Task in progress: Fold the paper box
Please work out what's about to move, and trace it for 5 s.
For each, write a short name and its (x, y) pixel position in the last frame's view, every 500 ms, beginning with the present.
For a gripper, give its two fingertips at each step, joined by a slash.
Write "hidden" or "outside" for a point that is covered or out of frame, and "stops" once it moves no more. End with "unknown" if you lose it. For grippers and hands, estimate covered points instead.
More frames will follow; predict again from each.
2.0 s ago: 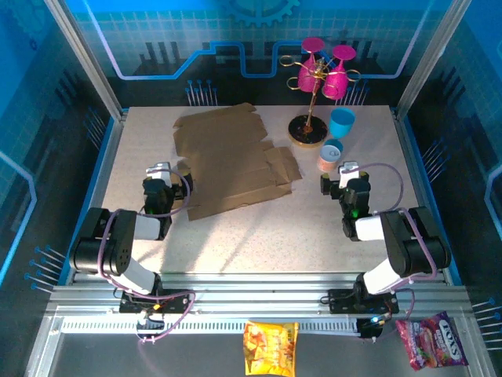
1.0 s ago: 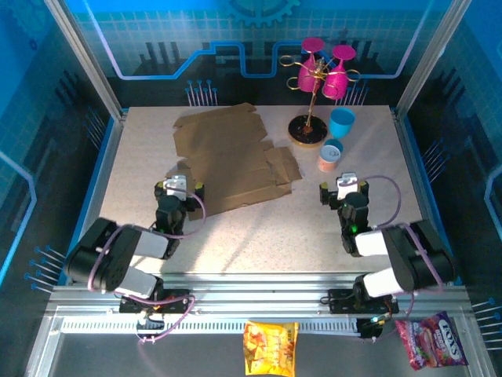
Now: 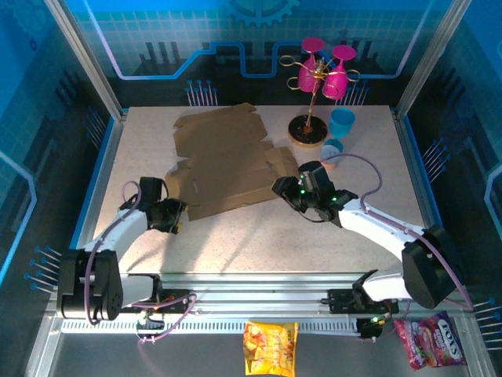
brown cardboard box: (230, 163) (230, 162) (228, 158) (224, 154) (222, 154) (220, 153) (219, 153) (227, 144) (255, 118) (250, 142) (246, 167)
robot's left gripper: (180, 223)/(186, 210) (183, 207)/(185, 197) (182, 194)/(182, 193) (180, 190)/(180, 190) (180, 188)/(180, 188) (180, 188)/(180, 188) (180, 189)/(180, 189) (168, 178)/(170, 162) (127, 157)/(132, 139) (134, 140)/(140, 122) (169, 155)/(174, 139)
robot's right gripper: (274, 188)/(283, 195) (271, 187)/(276, 197) (267, 197)/(272, 209) (243, 191)/(246, 202) (240, 186)/(241, 193) (236, 172)/(237, 177) (236, 171)/(236, 174) (238, 161)/(238, 161) (261, 90)/(261, 90) (229, 107)/(229, 107) (229, 128)/(229, 128)

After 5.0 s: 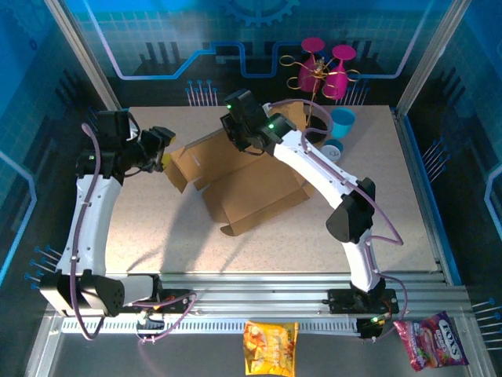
brown cardboard box: (246, 167) (244, 177) (241, 180) (239, 182) (241, 184) (243, 182) (246, 179) (245, 179) (244, 182) (245, 189) (245, 191)
robot's left gripper: (170, 155)/(174, 139) (182, 157)/(187, 142) (181, 161)/(186, 146) (185, 155)/(188, 146) (174, 155)/(178, 140) (166, 202)/(166, 198) (190, 189)/(190, 183) (199, 187)/(197, 181) (200, 187)/(200, 178) (196, 201)/(199, 191) (184, 208)/(187, 198)
robot's right gripper: (229, 128)/(229, 129) (230, 138)/(230, 139) (227, 134)/(227, 135) (227, 136)/(227, 137) (234, 139)/(234, 139) (246, 129)/(246, 129) (248, 128)/(248, 128) (248, 125)/(248, 126) (247, 126)/(247, 126) (242, 139)/(242, 139) (237, 144)/(237, 144)

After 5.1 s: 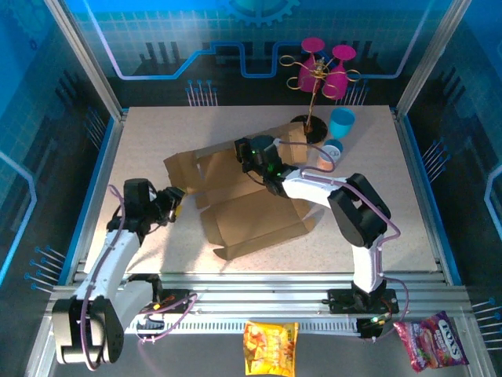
brown cardboard box: (245, 191) (243, 189) (245, 190) (246, 190) (246, 189) (244, 183) (244, 181) (243, 179) (244, 178) (251, 178) (254, 177)
robot's left gripper: (181, 206)/(184, 195) (208, 205)/(210, 200) (215, 188)/(215, 187) (216, 187)/(216, 184) (157, 180)/(160, 170) (166, 178)/(176, 169) (161, 170)/(172, 161) (156, 172)/(163, 161) (168, 169)/(173, 163) (182, 175)/(187, 170) (194, 182)/(201, 177)

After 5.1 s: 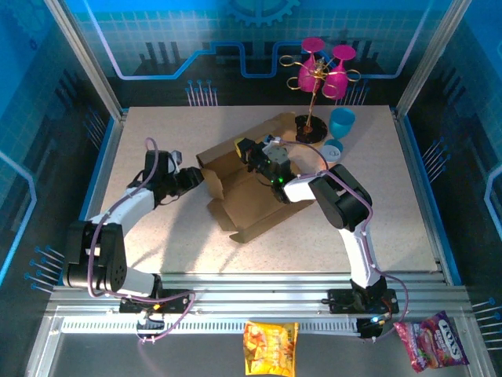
brown cardboard box: (254, 177) (254, 177) (254, 177) (254, 177) (255, 177) (255, 175) (255, 174) (253, 174) (244, 182) stops
robot's left gripper: (195, 182)/(202, 177) (197, 186)/(206, 182) (202, 186)/(212, 184) (205, 182)/(216, 180) (203, 175)/(215, 173) (205, 170)/(208, 169) (205, 168)/(210, 166) (205, 167)/(206, 167) (187, 168)/(188, 168) (189, 159)/(190, 159) (191, 157)/(193, 157)
robot's right gripper: (236, 142)/(236, 142) (235, 142)/(235, 142) (235, 141)/(235, 141) (236, 141)/(236, 141) (236, 141)/(236, 141) (239, 139)/(239, 140) (241, 137)/(241, 138) (239, 134)/(239, 139) (245, 119)/(247, 135) (285, 102)/(292, 115) (278, 111)/(288, 122)

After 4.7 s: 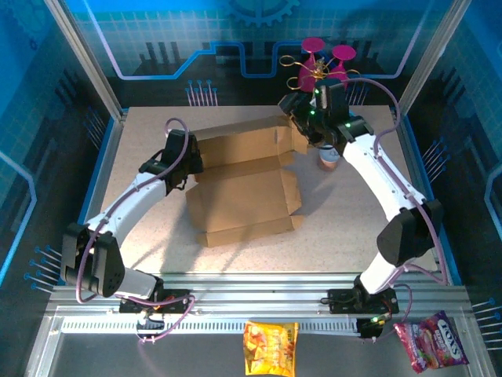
brown cardboard box: (242, 182) (244, 182) (246, 181) (247, 180) (246, 179) (248, 174) (248, 177) (247, 175) stops
robot's left gripper: (190, 159)/(191, 159) (192, 157)/(194, 157) (194, 156)/(195, 156) (194, 158)/(195, 158) (193, 156)/(194, 156) (194, 152)/(195, 152) (195, 154)/(196, 154) (195, 151)/(196, 151) (192, 151)/(193, 151) (191, 147)/(192, 147) (195, 149)/(197, 149)
robot's right gripper: (282, 106)/(291, 117) (277, 114)/(287, 124) (275, 114)/(282, 125) (274, 117)/(275, 117) (294, 122)/(301, 135) (296, 150)/(306, 158) (289, 144)/(298, 150) (275, 150)/(282, 154) (274, 150)/(283, 154) (329, 116)/(335, 119) (312, 124)/(318, 124)

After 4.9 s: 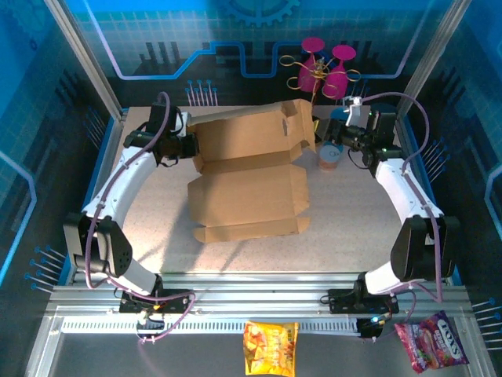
brown cardboard box: (249, 171) (248, 173) (248, 173) (248, 172) (249, 170) (250, 169) (252, 167) (255, 163) (254, 165) stops
robot's right gripper: (314, 124)/(320, 125) (304, 125)/(309, 124) (294, 131)/(299, 129) (287, 133)/(293, 129) (278, 129)/(287, 123) (278, 123)/(289, 116) (281, 116)/(284, 114) (285, 111)/(287, 111) (286, 115)/(288, 114) (287, 115)/(289, 114) (289, 118)/(290, 118)

